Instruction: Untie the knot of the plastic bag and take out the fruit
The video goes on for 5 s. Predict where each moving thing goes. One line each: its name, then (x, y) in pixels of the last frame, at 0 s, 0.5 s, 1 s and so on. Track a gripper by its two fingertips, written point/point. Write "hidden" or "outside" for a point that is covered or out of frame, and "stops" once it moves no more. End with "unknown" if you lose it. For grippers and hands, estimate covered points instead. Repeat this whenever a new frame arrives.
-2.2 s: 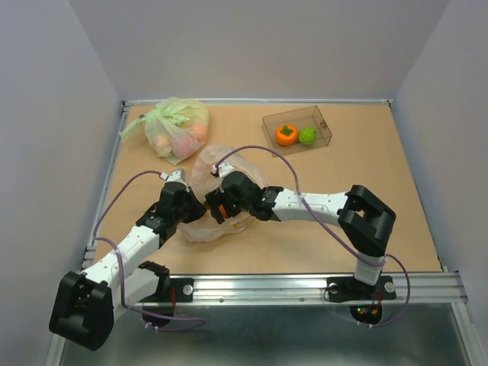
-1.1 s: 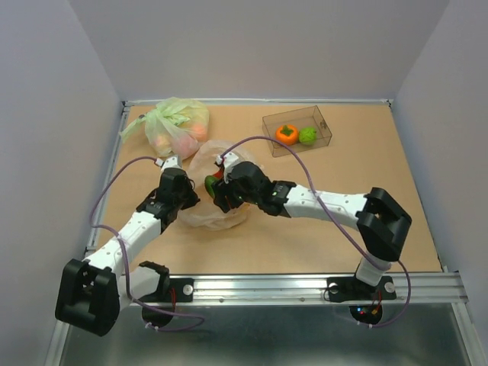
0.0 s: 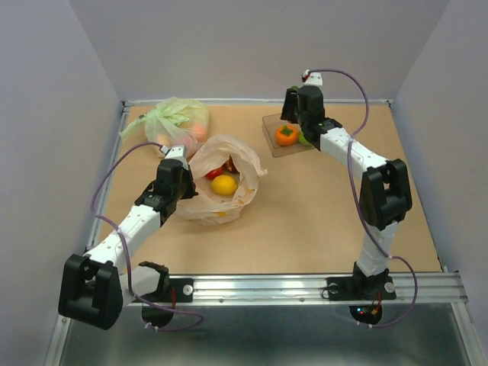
green and orange mango: (295, 98) hidden hidden hidden (296, 121) (296, 121) (296, 121) (296, 121) (296, 121) hidden hidden
yellow lemon: (224, 185) (224, 185) (224, 185) (224, 185) (224, 185) (225, 186) (224, 184) (218, 164) (232, 118) (279, 120) (276, 128)
robot's right gripper: (284, 108)/(299, 110) (305, 114)/(320, 113) (304, 118)/(327, 113) (250, 122)/(274, 109) (200, 177)/(218, 159) (215, 186)/(235, 175) (215, 185)/(232, 175) (211, 172)/(228, 160) (232, 113)/(253, 104) (270, 122)/(289, 118) (268, 126)/(285, 119)

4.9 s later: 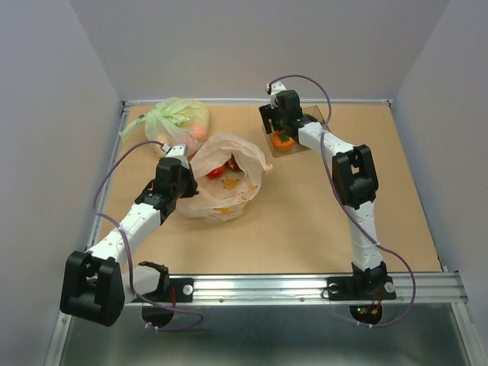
pale peach plastic bag: (222, 178) (222, 178) (222, 178) (223, 180) (231, 189) (229, 193) (230, 192) (227, 189) (224, 195) (225, 195) (226, 189)
red and orange mango: (215, 171) (215, 171) (215, 171) (217, 175) (222, 185) (219, 188) hidden (234, 190) (233, 195) (233, 195) (236, 190)
orange persimmon: (283, 140) (293, 145) hidden (294, 145) stops
robot's left gripper: (197, 184)/(197, 184) (197, 183)/(197, 183) (197, 183)/(197, 183) (201, 187)/(201, 187) (214, 209)/(214, 209) (213, 210)/(213, 210) (204, 206)/(204, 206) (186, 178)/(186, 178) (186, 187)/(186, 187) (194, 189)/(195, 189) (205, 193)/(206, 193)
robot's right gripper: (267, 124)/(284, 117) (272, 127)/(293, 118) (223, 130)/(245, 113) (206, 184)/(224, 173) (210, 184)/(229, 179) (206, 187)/(224, 182) (215, 191)/(228, 185) (220, 192)/(232, 184) (222, 196)/(234, 189) (221, 199)/(239, 189) (206, 172)/(227, 166)

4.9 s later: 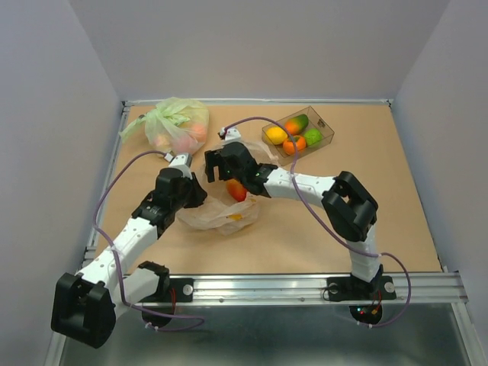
pale peach plastic bag: (225, 189) (231, 189) (231, 189) (222, 183) (220, 182) (223, 181) (223, 181) (223, 180) (221, 181) (219, 181) (212, 179)
red and orange mango: (236, 190) (236, 192) hidden (223, 172) (217, 157) hidden (306, 125) stops
robot's left gripper: (205, 193)/(206, 193) (206, 194)/(207, 194) (207, 196)/(208, 195) (194, 183)/(194, 183) (188, 182)/(188, 182) (188, 182)/(188, 182) (191, 177)/(191, 177) (193, 176)/(193, 176) (194, 176)/(194, 176) (196, 177)/(196, 177) (199, 181)/(199, 181)
robot's right gripper: (206, 170)/(227, 164) (226, 193)/(245, 182) (226, 196)/(238, 186) (221, 183)/(233, 172) (223, 136)/(238, 126) (294, 112)/(310, 111) (295, 120)/(317, 122) (230, 139)/(253, 126) (231, 165)/(253, 153) (249, 170)/(257, 165) (220, 165)/(220, 165)

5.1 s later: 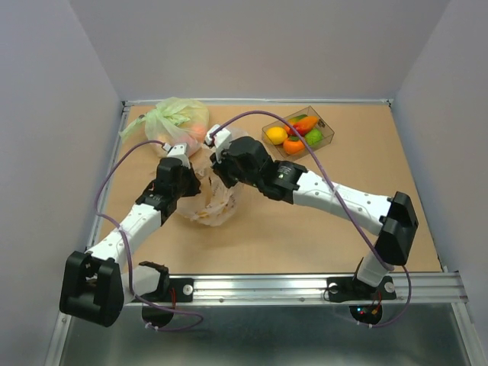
pale peach plastic bag: (211, 179) (220, 181) (215, 179) (215, 176) (218, 178) (219, 183) (217, 187) (217, 189) (216, 190) (216, 187) (213, 186)
dark red apple: hidden (218, 201) (219, 203) (217, 201) (217, 199) (216, 202) hidden (212, 212) (212, 213) hidden hidden
robot's right gripper: (215, 168)/(215, 168) (241, 172)/(258, 164) (219, 170)/(240, 155) (239, 150)/(268, 141) (213, 178)/(226, 168) (206, 206)/(222, 195) (198, 217)/(215, 205) (195, 214)/(212, 202) (198, 218)/(215, 206) (192, 210)/(211, 199) (187, 206)/(205, 198)

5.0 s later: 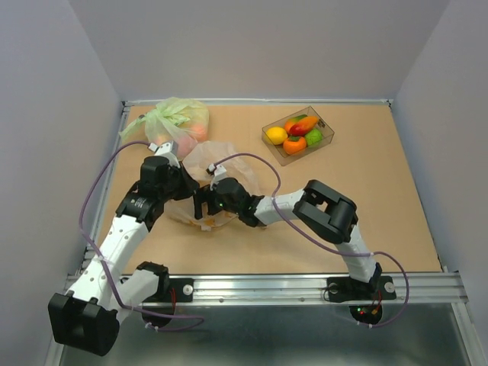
pale peach plastic bag: (213, 186) (213, 183) (240, 186) (238, 196) (230, 193) (214, 175) (217, 176) (218, 176) (219, 178) (223, 185) (222, 198)
dark red apple: hidden hidden (233, 204) (231, 206) (231, 200) (230, 183) (270, 142) (284, 142) stops
robot's left gripper: (199, 185)/(199, 185) (196, 183)/(196, 183) (216, 188)/(216, 188) (215, 207)/(215, 207) (216, 208)/(216, 208) (196, 183)/(196, 183) (189, 188)/(189, 188) (188, 188)/(188, 188) (192, 186)/(192, 186) (197, 188)/(198, 188) (185, 205)/(202, 201)
robot's right gripper: (187, 206)/(205, 198) (208, 178)/(227, 172) (216, 186)/(234, 181) (220, 202)/(239, 196) (223, 205)/(239, 197) (219, 184)/(235, 173) (271, 110)/(292, 108) (273, 140)/(293, 136) (276, 118)/(300, 115) (306, 109)/(334, 108) (356, 134)/(387, 136)

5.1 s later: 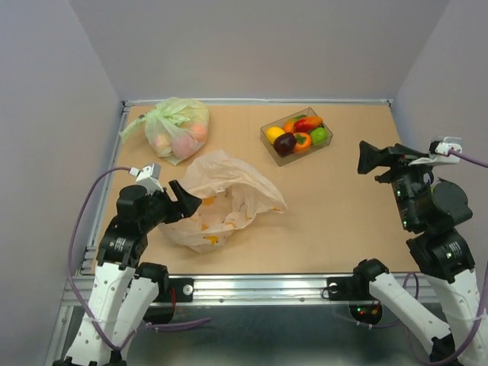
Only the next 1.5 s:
robot's left gripper: (182, 204)/(201, 200) (120, 192)/(146, 184) (91, 218)/(116, 204) (94, 219)/(117, 204)
robot's right gripper: (360, 139)/(391, 141) (391, 169)/(422, 172) (394, 181)/(425, 184) (390, 184)/(421, 186)

